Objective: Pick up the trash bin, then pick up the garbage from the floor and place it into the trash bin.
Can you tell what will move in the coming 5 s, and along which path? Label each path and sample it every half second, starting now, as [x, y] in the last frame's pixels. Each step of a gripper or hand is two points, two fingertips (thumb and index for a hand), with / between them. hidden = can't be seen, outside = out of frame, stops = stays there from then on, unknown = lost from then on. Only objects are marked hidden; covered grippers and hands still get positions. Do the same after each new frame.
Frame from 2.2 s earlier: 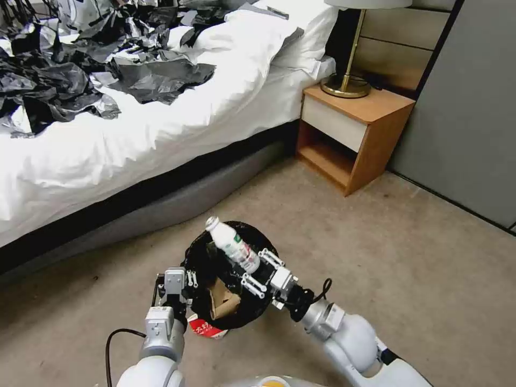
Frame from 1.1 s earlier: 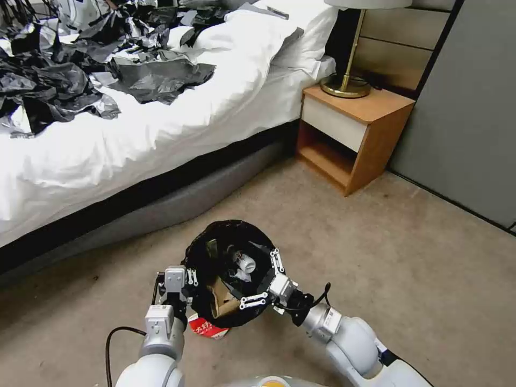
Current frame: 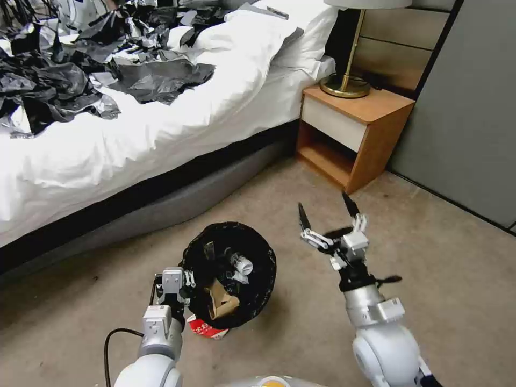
flattened red paper cup: [210, 322] [214, 320] [247, 314] [283, 312] [311, 316] stops
human hand on the left: outside outside outside outside outside outside [169, 14]/[173, 21] [159, 19]/[165, 26] [137, 21]/[143, 29] [119, 27]/[123, 35] [117, 28]/[121, 35]
human hand on the right: outside outside outside outside outside outside [168, 10]/[176, 11] [179, 14]/[189, 17] [197, 16]/[205, 19] [202, 15]/[210, 17] [201, 18]/[211, 18]
robot's right gripper: [345, 200]/[303, 211] [340, 212]/[300, 221] [340, 210]/[300, 219] [340, 208]/[300, 218] [340, 209]/[301, 219] [341, 203]/[302, 216] [310, 225]/[286, 253] [307, 282]/[297, 319] [315, 296]/[305, 328] [316, 289]/[305, 317] [310, 300]/[300, 320]

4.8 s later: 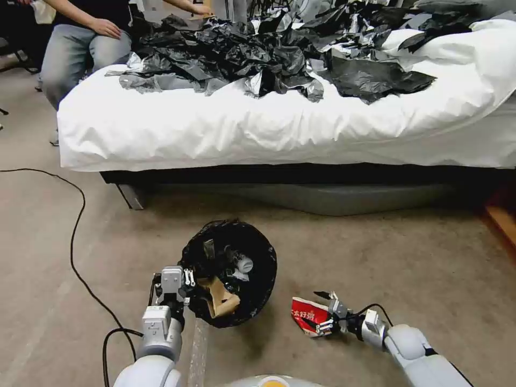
flattened red paper cup: [315, 317] [309, 321] [309, 322] [299, 276] [291, 213] [268, 207] [240, 246] [235, 268] [245, 278] stops
human hand on the left: [117, 28]/[121, 35] [117, 28]/[121, 35] [117, 29]/[121, 36] [113, 32]/[119, 39] [103, 39]/[103, 49] [92, 53]/[93, 62] [89, 58]/[93, 67] stops
human hand on the right: [202, 14]/[213, 15] [200, 23]/[209, 23] [198, 30]/[210, 29] [182, 21]/[194, 18] [128, 26]/[134, 31] [98, 31]/[99, 42] stops
robot's right gripper: [314, 294]/[303, 319] [305, 306]/[299, 316] [302, 309]/[302, 310] [299, 284]/[299, 284] [299, 200]/[299, 200] [279, 188]/[279, 189] [240, 241]/[240, 241] [233, 259]/[230, 263] [241, 255]/[223, 281] [264, 214]/[233, 251] [330, 183]/[284, 198]

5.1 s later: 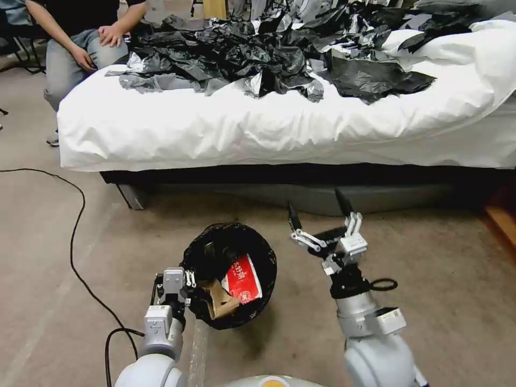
trash bin with black liner: [229, 276] [227, 273] [228, 273] [228, 271] [227, 268] [226, 267] [226, 267] [226, 268] [225, 269] [223, 282] [215, 292]
flattened red paper cup: [243, 280] [242, 277] [242, 277] [242, 275] [240, 272] [239, 270] [239, 270] [239, 272] [239, 273] [236, 288] [231, 299]
human hand on the left: [89, 59]/[93, 69] [93, 59]/[97, 69] [128, 55]/[131, 65] [200, 49]/[201, 58] [275, 46]/[273, 55] [358, 49]/[354, 59] [445, 56]/[439, 68] [507, 66]/[500, 79] outside outside outside
human hand on the right: [99, 31]/[102, 43] [102, 31]/[104, 43] [138, 27]/[139, 38] [213, 24]/[213, 34] [292, 24]/[292, 33] [382, 27]/[380, 37] [454, 33]/[451, 43] outside outside outside outside
robot's left gripper: [188, 257]/[188, 257] [187, 255]/[187, 255] [187, 255]/[187, 255] [186, 252]/[186, 252] [184, 250]/[185, 250] [183, 249]/[183, 249] [183, 249]/[184, 249] [183, 250]/[184, 250] [184, 251]/[184, 251] [180, 263]/[180, 263] [178, 278]/[178, 278]
robot's right gripper: [337, 195]/[293, 205] [338, 212]/[296, 220] stops

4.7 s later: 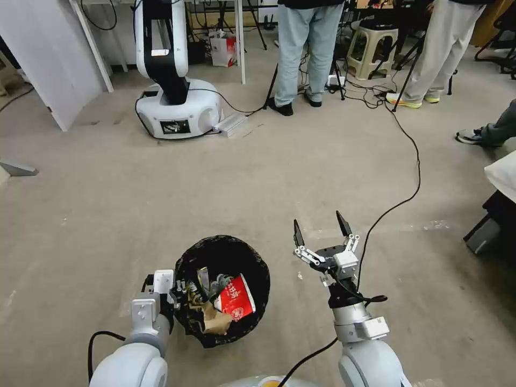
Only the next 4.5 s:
trash bin with black liner: [222, 291] [211, 293] [209, 291] [207, 289] [204, 289] [200, 289] stops
flattened red paper cup: [235, 298] [228, 299] [226, 295] [224, 292] [221, 289] [217, 286] stops
robot's left gripper: [180, 271]/[180, 271] [174, 280]/[174, 280] [174, 274]/[182, 273] [167, 269]/[193, 264] [160, 260]/[194, 252] [142, 249]/[181, 243] [154, 250]/[197, 251] [148, 259]/[193, 259] stops
robot's right gripper: [336, 214]/[296, 222] [332, 215]/[292, 225] [327, 219]/[287, 229] [320, 222]/[281, 234] [316, 225]/[277, 239] [319, 225]/[279, 238] [329, 225]/[288, 232] stops

